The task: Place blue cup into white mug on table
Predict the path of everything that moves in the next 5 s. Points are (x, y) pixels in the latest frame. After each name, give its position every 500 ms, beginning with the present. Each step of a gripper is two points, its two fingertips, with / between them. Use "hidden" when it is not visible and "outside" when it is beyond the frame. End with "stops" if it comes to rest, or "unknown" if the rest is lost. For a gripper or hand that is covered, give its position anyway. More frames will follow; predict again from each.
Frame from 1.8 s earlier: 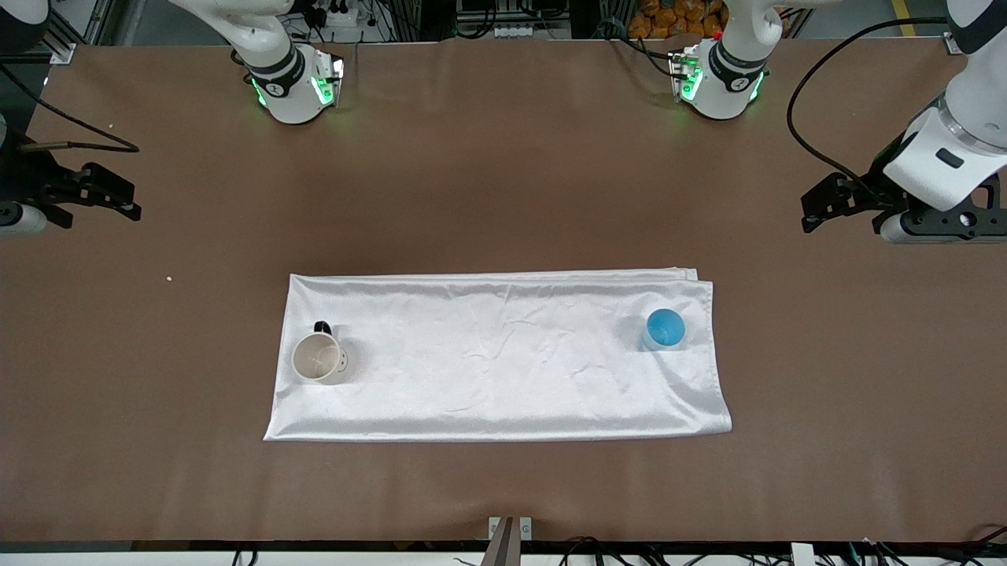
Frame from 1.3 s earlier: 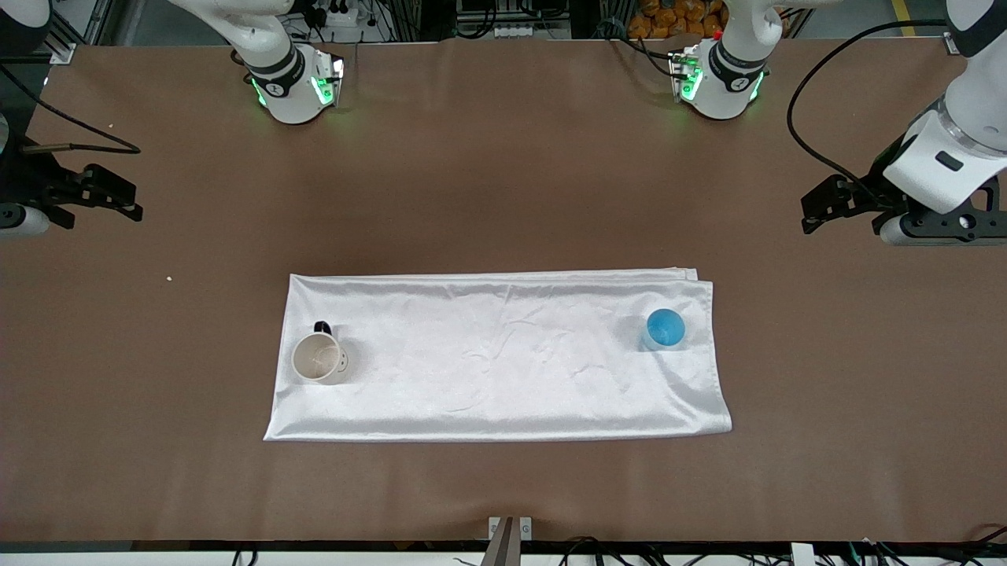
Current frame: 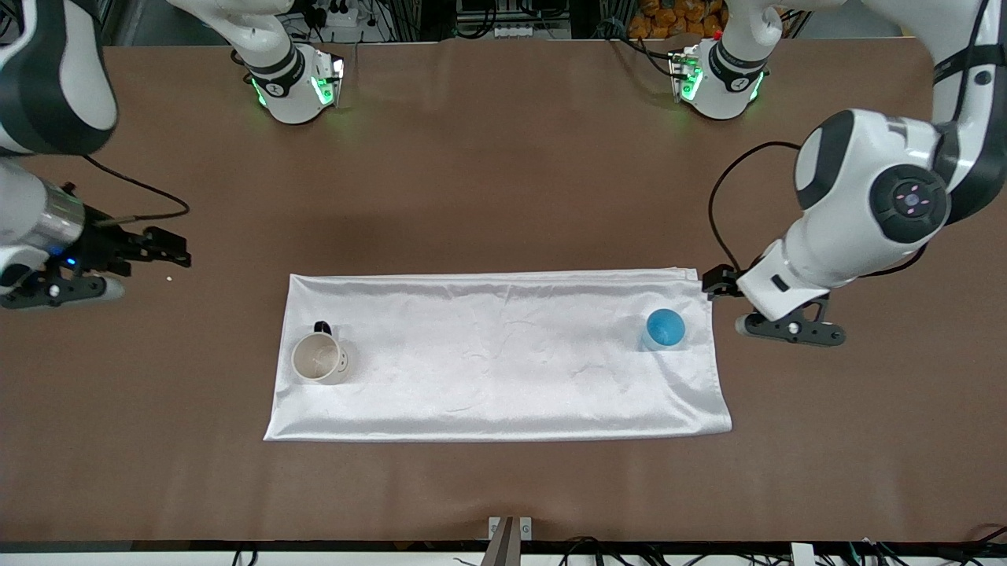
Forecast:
white mug with black handle: (319, 355) (319, 355) (319, 355) (319, 355) (317, 363) (312, 370) (323, 358) (362, 322) (413, 277) (457, 237) (468, 221)
blue cup: (664, 329) (664, 329) hidden hidden hidden hidden (664, 329) (664, 329) (664, 329) hidden (702, 318)
robot's left gripper: (710, 297)/(765, 305) (661, 309)/(710, 320) (641, 327)/(688, 338) (631, 332)/(674, 342) (625, 331)/(668, 339) (626, 326)/(671, 332) (613, 316)/(657, 321) (625, 320)/(660, 324) (643, 324)/(645, 324) (649, 327)/(651, 328) (671, 311)/(673, 311)
robot's right gripper: (133, 271)/(188, 262) (244, 311)/(291, 297) (278, 329)/(321, 314) (288, 340)/(329, 326) (297, 353)/(328, 343) (308, 351)/(311, 350) (313, 340)/(317, 339) (391, 292)/(395, 292) (419, 252)/(423, 253) (468, 215)/(472, 216) (474, 202)/(478, 202)

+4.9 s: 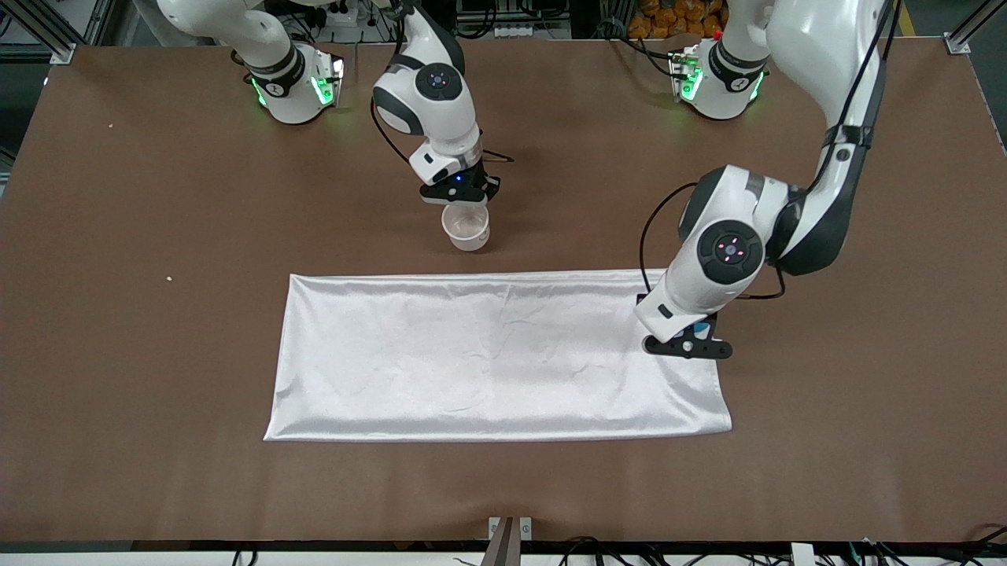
white mug with black handle: (466, 225) (475, 206) stops
blue cup: (695, 324) (730, 294) (728, 291) (724, 289) (708, 283) (664, 270) (644, 261) (585, 233) (528, 210) (483, 192) (480, 193)
robot's left gripper: (664, 317)/(666, 317) (690, 292)/(693, 292) (688, 288)/(690, 288) (684, 286)/(686, 286) (676, 283)/(678, 283) (632, 266)/(634, 266) (621, 263)/(624, 263) (559, 233)/(561, 233) (489, 200)/(491, 200) (462, 199)/(464, 199) (459, 200)/(461, 200)
robot's right gripper: (472, 205)/(476, 205) (480, 187)/(484, 187) (471, 186)/(481, 188) (460, 182)/(496, 190) (449, 197)/(489, 206) (441, 208)/(481, 215) (356, 270)/(400, 273) (254, 301)/(301, 297) (234, 292)/(280, 289) (229, 264)/(276, 262) (195, 251)/(247, 251)

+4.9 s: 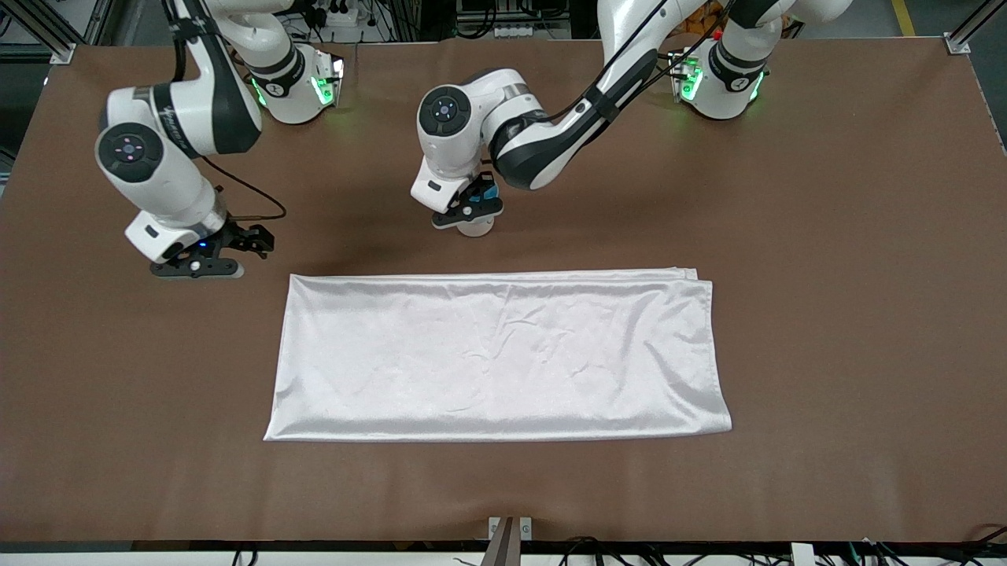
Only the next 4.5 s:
robot's left gripper: (461, 201)/(462, 200) (456, 197)/(458, 197) (456, 208)/(470, 204) (453, 221)/(495, 210) (528, 233)/(580, 223) (619, 225)/(680, 215) (733, 203)/(801, 197) (802, 207)/(872, 205) (806, 213)/(875, 216) (810, 225)/(877, 230)
robot's right gripper: (211, 255)/(261, 254) (159, 227)/(218, 226) (127, 218)/(191, 210) (133, 219)/(195, 208) (125, 224)/(189, 214) (106, 227)/(170, 219) (111, 225)/(173, 218) stops

